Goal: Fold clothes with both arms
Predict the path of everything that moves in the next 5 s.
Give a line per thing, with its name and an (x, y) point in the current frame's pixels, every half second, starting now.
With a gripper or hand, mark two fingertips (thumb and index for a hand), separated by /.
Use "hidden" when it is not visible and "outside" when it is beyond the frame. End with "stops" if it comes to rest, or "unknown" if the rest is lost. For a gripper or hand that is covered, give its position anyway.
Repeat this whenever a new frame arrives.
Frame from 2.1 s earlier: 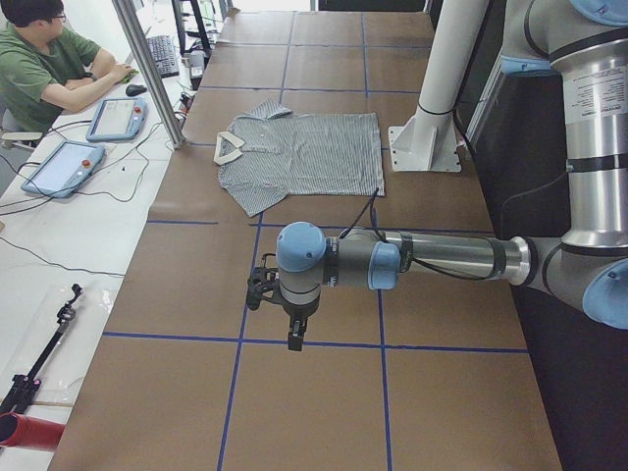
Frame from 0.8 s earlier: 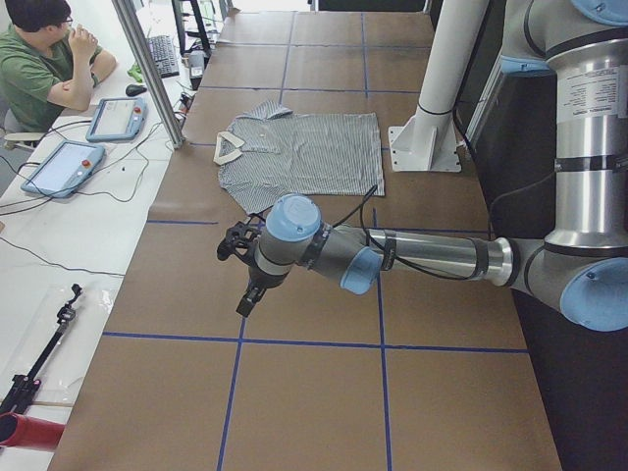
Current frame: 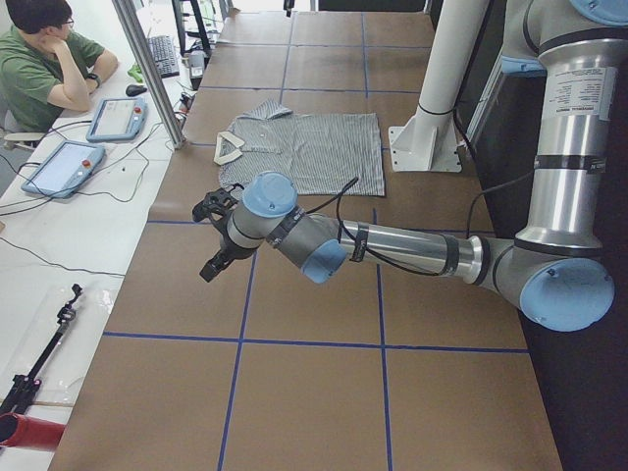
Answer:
robot's right gripper: (286, 22)/(284, 16) (268, 66)/(269, 60) (261, 95)/(263, 89) (262, 100)/(264, 95) (265, 103)/(266, 97) (266, 104)/(268, 99) (267, 103)/(267, 102) (266, 100)/(266, 100) (262, 116)/(262, 116) (260, 126)/(260, 126) (257, 128)/(261, 119)

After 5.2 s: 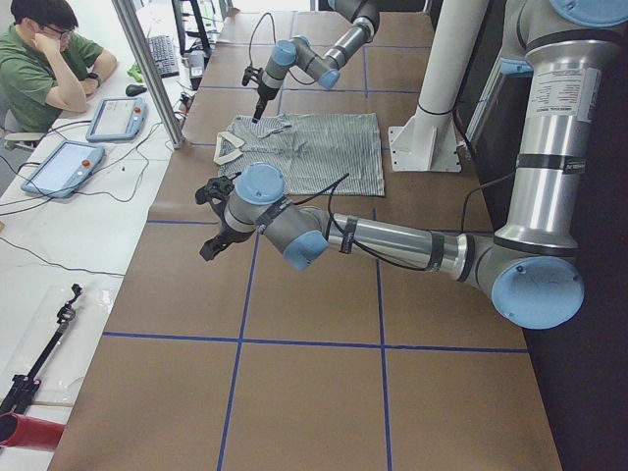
robot's left gripper: (211, 255)/(239, 236) (221, 231)/(237, 212) (242, 210)/(247, 194) (251, 211)/(254, 198) (247, 217)/(249, 205) (248, 217)/(250, 205) (249, 217)/(251, 207) (250, 207)/(250, 207) (252, 185)/(252, 185) (261, 167)/(261, 166) (262, 162)/(262, 162)
robot's right gripper: (255, 122)/(259, 110) (260, 85)/(260, 74) (266, 67)/(264, 58) stops

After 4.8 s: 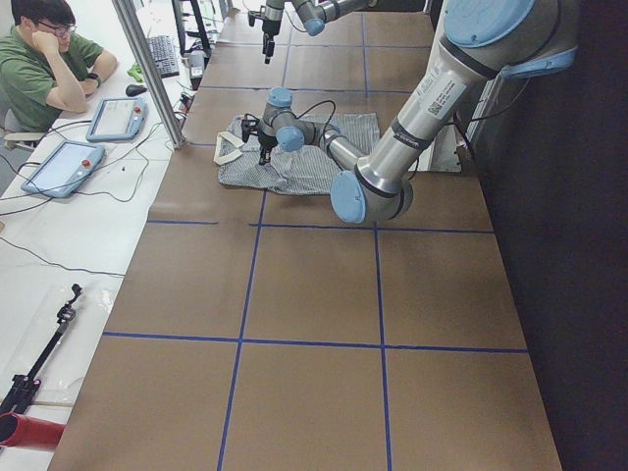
hand on the left: (36, 33)/(48, 30) (36, 33)/(48, 30) (36, 33)/(48, 30) (36, 33)/(48, 30) (36, 33)/(48, 30) (36, 33)/(48, 30) (36, 33)/(48, 30) (36, 33)/(48, 30) (33, 33)/(41, 28) (29, 32)/(31, 25) (25, 32)/(23, 23)
robot's left gripper: (262, 164)/(262, 164) (262, 164)/(263, 158) (270, 166)/(274, 149) (294, 167)/(299, 147) (340, 173)/(341, 153) (372, 190)/(370, 174) (383, 195)/(380, 181) (384, 196)/(381, 183) (384, 197)/(381, 184) (384, 198)/(381, 186) (383, 192)/(382, 192)
robot's right gripper: (267, 66)/(265, 57) (267, 66)/(265, 57) (277, 76)/(277, 69) (319, 100)/(321, 93) (353, 113)/(357, 104) (358, 115)/(362, 106) stops

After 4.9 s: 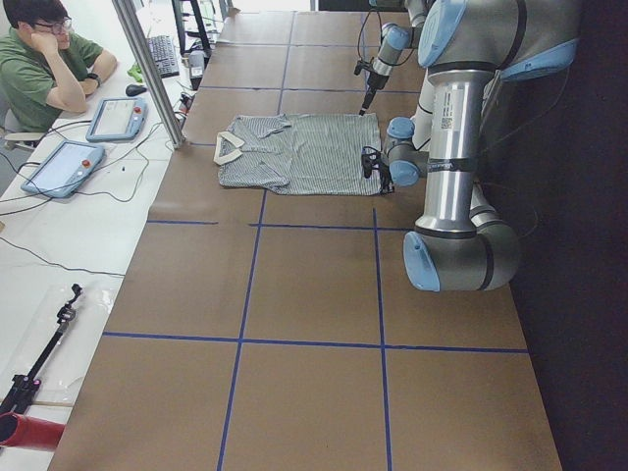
striped polo shirt: (299, 154) (299, 154) (300, 154) (301, 153) (307, 150) (312, 146) (314, 145) (312, 146) (307, 148) (302, 150) (296, 152)
robot's left gripper: (383, 195)/(382, 190) (383, 190)/(382, 190) (383, 188)/(383, 188) (383, 188)/(383, 187) (383, 188)/(383, 188) (384, 177)/(384, 177) (402, 128)/(402, 128) (382, 119)/(382, 118) (336, 129)/(336, 128) (295, 145)/(295, 144) (265, 169)/(266, 169)
robot's right gripper: (361, 116)/(364, 107) (363, 116)/(366, 107) (371, 119)/(374, 111) (373, 120)/(376, 113) (374, 118)/(375, 117) (376, 109)/(376, 109) (384, 70)/(384, 70) (368, 60)/(368, 60) (327, 61)/(327, 61) (292, 82)/(292, 82) (273, 100)/(273, 99)

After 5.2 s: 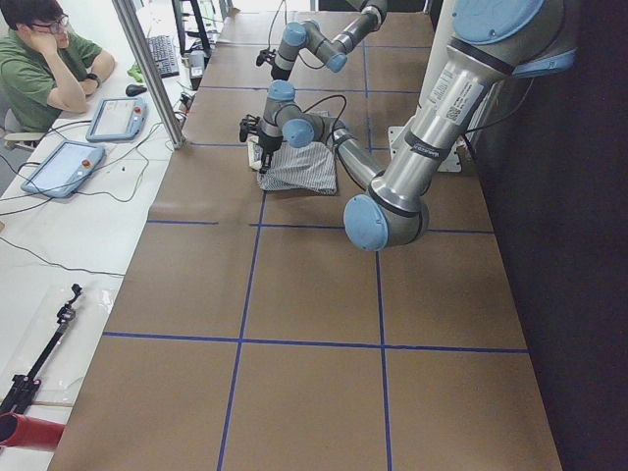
striped polo shirt: (294, 153) (294, 154) (294, 154) (294, 154) (294, 154) (294, 154) (294, 154) (291, 157) (281, 168) (270, 178) (262, 187)
robot's left gripper: (263, 174)/(263, 173) (264, 179)/(265, 179) (266, 184)/(269, 172) (291, 186)/(295, 167) (323, 193)/(322, 178) (332, 193)/(331, 183) (333, 191)/(333, 186) (330, 195)/(330, 195) (292, 213)/(292, 213) (229, 222)/(229, 222) (197, 225)/(197, 225)
robot's right gripper: (271, 103)/(271, 103) (270, 106)/(270, 106) (267, 107)/(272, 98) (268, 100)/(271, 89) stops

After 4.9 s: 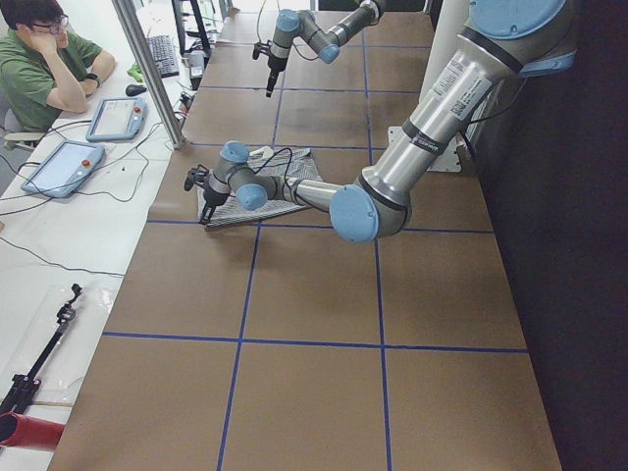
striped polo shirt: (262, 186) (260, 188) (259, 190) (259, 190) (259, 190) (259, 190) (270, 178) (280, 165) (291, 153) (293, 150) (294, 148)
robot's left gripper: (199, 224)/(199, 224) (192, 229)/(198, 219) (193, 228)/(205, 211) (193, 228)/(206, 210) (194, 228)/(206, 210) (194, 227)/(206, 210) (194, 225)/(207, 207) (195, 223)/(208, 206) (197, 222)/(209, 205) stops
robot's right gripper: (269, 98)/(272, 87) (270, 106)/(276, 97) (264, 131)/(272, 125) (264, 150)/(271, 145) (263, 153)/(270, 148) (265, 152)/(267, 151) (267, 146)/(267, 146) (288, 128)/(289, 128) (307, 122)/(308, 121) (309, 120)/(309, 120) (309, 119)/(311, 117)

